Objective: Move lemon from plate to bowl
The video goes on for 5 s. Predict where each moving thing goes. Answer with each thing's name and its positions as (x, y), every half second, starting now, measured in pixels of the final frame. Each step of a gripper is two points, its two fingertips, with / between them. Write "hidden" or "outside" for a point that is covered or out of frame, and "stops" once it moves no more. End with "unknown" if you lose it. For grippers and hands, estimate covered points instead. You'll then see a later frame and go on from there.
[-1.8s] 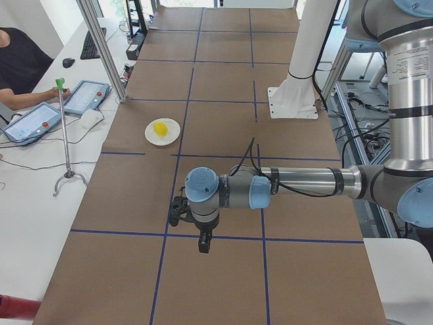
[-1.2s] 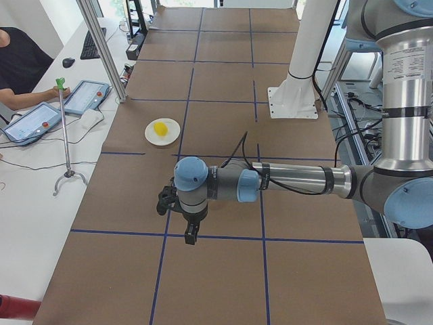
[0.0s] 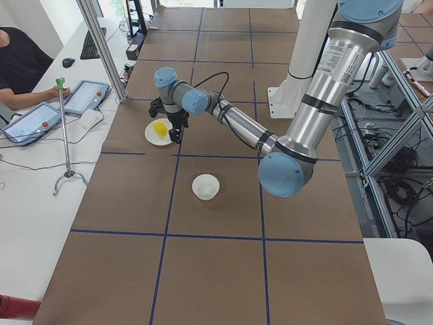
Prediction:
yellow lemon: (160, 129) (160, 129) (160, 129) (160, 129) (160, 129) (160, 129) (161, 129) (161, 129) (172, 142) (189, 163) (200, 178)
black robot gripper: (175, 142)/(179, 137) (163, 134)/(167, 130) (152, 127)/(156, 124) (152, 130)/(159, 125) (153, 133)/(161, 126) (154, 135)/(163, 127) (154, 135)/(163, 127) (155, 135)/(163, 127) (167, 149)/(174, 140) (185, 171)/(190, 161) (198, 187)/(201, 177)

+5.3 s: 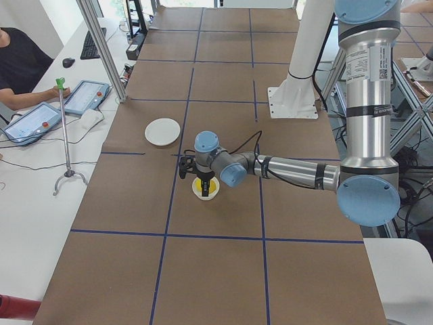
black robot gripper: (205, 196)/(206, 184) (204, 195)/(206, 183) (203, 194)/(205, 182) (201, 189)/(204, 178) (199, 194)/(202, 186) (197, 217)/(199, 210) (195, 236)/(196, 230) (196, 238)/(197, 232) (196, 240)/(198, 234) stops

